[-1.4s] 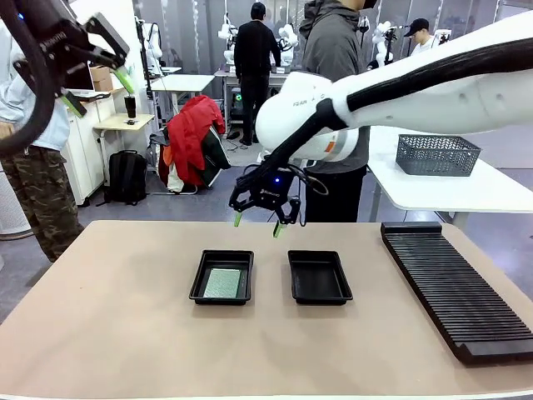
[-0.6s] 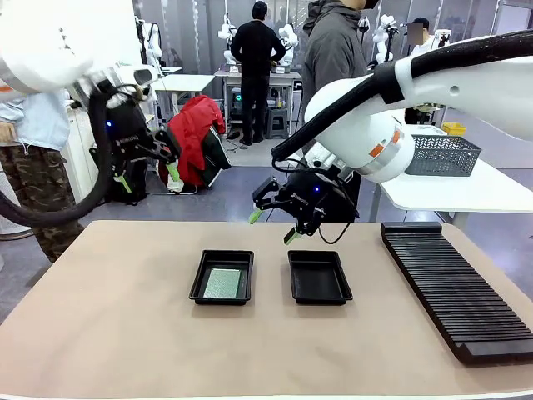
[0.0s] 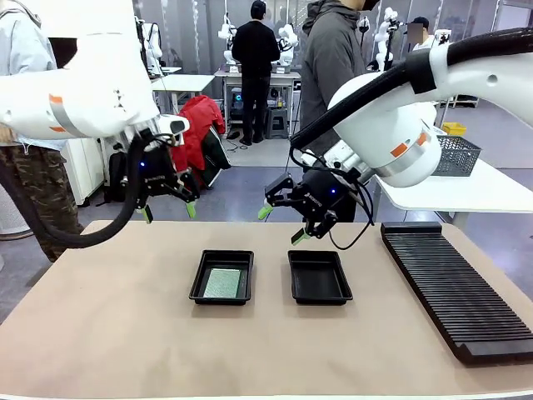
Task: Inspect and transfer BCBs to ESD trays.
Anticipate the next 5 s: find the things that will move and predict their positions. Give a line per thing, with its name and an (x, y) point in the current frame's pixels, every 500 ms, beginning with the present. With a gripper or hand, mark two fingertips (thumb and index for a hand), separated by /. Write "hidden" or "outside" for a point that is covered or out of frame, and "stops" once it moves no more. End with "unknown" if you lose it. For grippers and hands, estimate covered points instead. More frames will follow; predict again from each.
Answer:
robot's left gripper: (190, 214)/(151, 219) (204, 238)/(167, 240) (210, 254)/(175, 254) (213, 268)/(178, 268) (214, 274)/(180, 274) (215, 274)/(181, 275) (215, 274)/(182, 275) (211, 276)/(183, 276) (207, 276)/(188, 277) (206, 276)/(195, 276) (200, 276)/(199, 276)
robot's right gripper: (291, 242)/(260, 218) (299, 243)/(270, 217) stops

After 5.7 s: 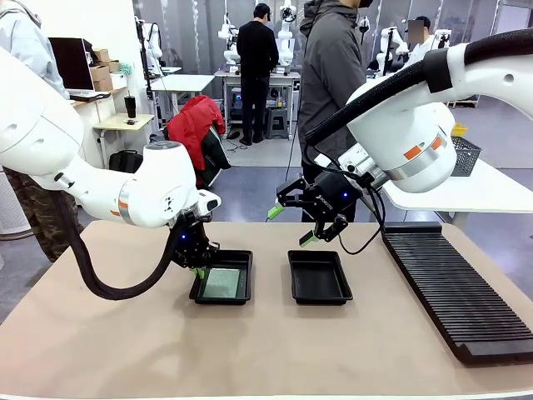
black plastic tray: (222, 277) (212, 270) (203, 264) (165, 259) (123, 261) (106, 273) (103, 281) stops
light green circuit board: (222, 283) (215, 277) (208, 271) (170, 267) (128, 269) (110, 281) (106, 289) stops
robot's left gripper: (200, 275)/(199, 275) (200, 269)/(199, 269) (187, 261)/(186, 262) (149, 257)/(148, 258) (103, 260)/(102, 260) (84, 272)/(84, 272) (83, 282)/(82, 282) (83, 282)/(83, 282) (90, 278)/(78, 283) (90, 273)/(63, 281) (80, 268)/(44, 271)

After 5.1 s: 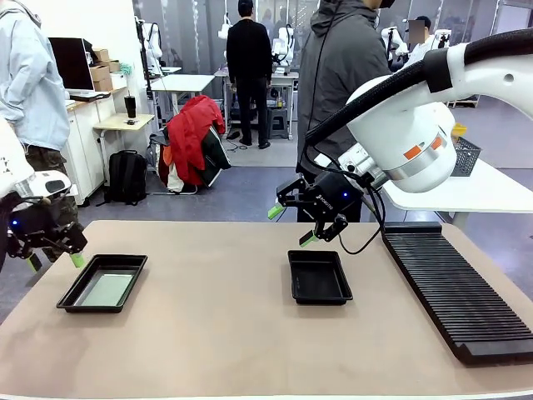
robot's left gripper: (78, 266)/(41, 269) (72, 262)/(33, 262) stops

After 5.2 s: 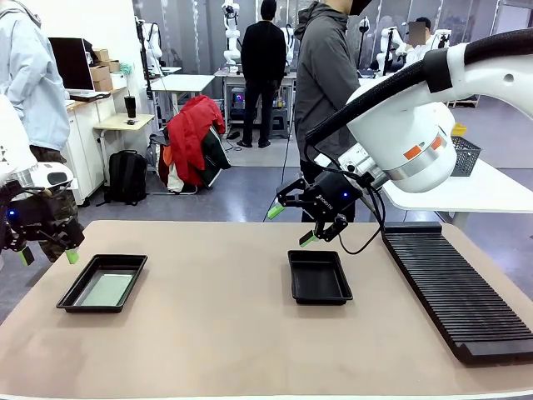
dark green circuit board: hidden hidden hidden hidden hidden hidden hidden hidden (436, 247) (437, 257) (438, 258)
hand on the left: outside outside outside outside outside outside (339, 142)/(334, 153) (298, 180)/(290, 187) (281, 186)/(276, 193) (277, 190)/(274, 196) (255, 201)/(253, 207)
hand on the right: outside outside outside outside outside outside outside outside (442, 236)/(448, 241) (444, 241)/(455, 248) (408, 211)/(417, 217)

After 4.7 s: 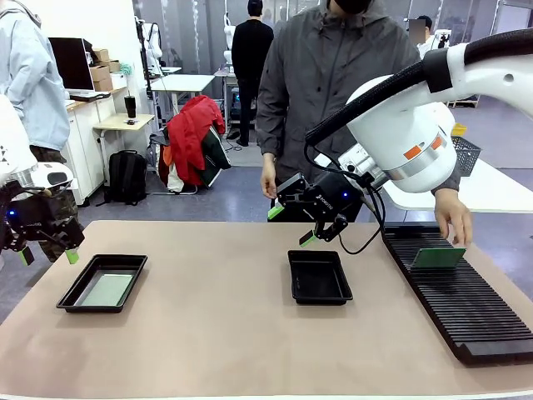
hand on the left: (274, 193)/(272, 198) (242, 207)/(240, 212) (261, 212)/(257, 217) (280, 217)/(274, 222) (316, 202)/(310, 207) (343, 193)/(338, 198) (351, 198)/(345, 203) (355, 207)/(349, 212) (361, 202)/(355, 208) (358, 199)/(351, 205) (360, 194)/(353, 199)
hand on the right: (445, 238)/(460, 246) (384, 193)/(389, 198) (366, 182)/(368, 188) (348, 172)/(348, 179) outside outside outside outside outside outside outside
robot's right gripper: (299, 243)/(270, 217) (299, 243)/(270, 217) (311, 241)/(281, 220) (374, 216)/(350, 214) (441, 173)/(439, 183) (487, 157)/(513, 170) (502, 143)/outside (502, 143)/outside (502, 143)/outside (492, 149)/(529, 166) (474, 176)/(502, 198)

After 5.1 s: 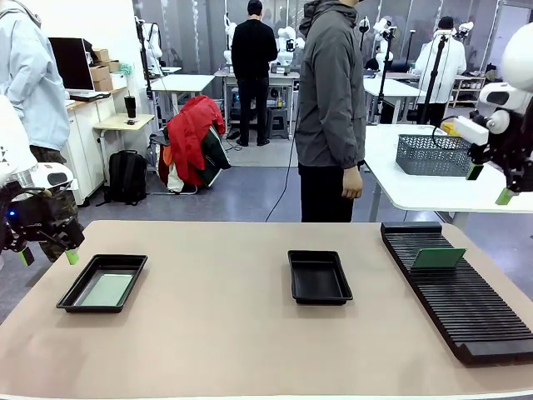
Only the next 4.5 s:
hand on the left: (361, 193)/(354, 198) (358, 189)/(353, 195) (355, 196)/(348, 204) (360, 199)/(350, 206) (361, 200)/(350, 206) (360, 199)/(347, 206) (359, 198)/(344, 206) (355, 200)/(341, 208) (357, 199)/(349, 207) (357, 195)/(349, 202)
robot's right gripper: (471, 181)/(498, 204) (457, 204)/(481, 228) (445, 227)/(466, 251) (436, 238)/(454, 262) (431, 241)/(449, 265) (430, 241)/(447, 265) (430, 241)/(446, 264) (436, 244)/(450, 264) (437, 249)/(446, 263) (437, 250)/(442, 259)

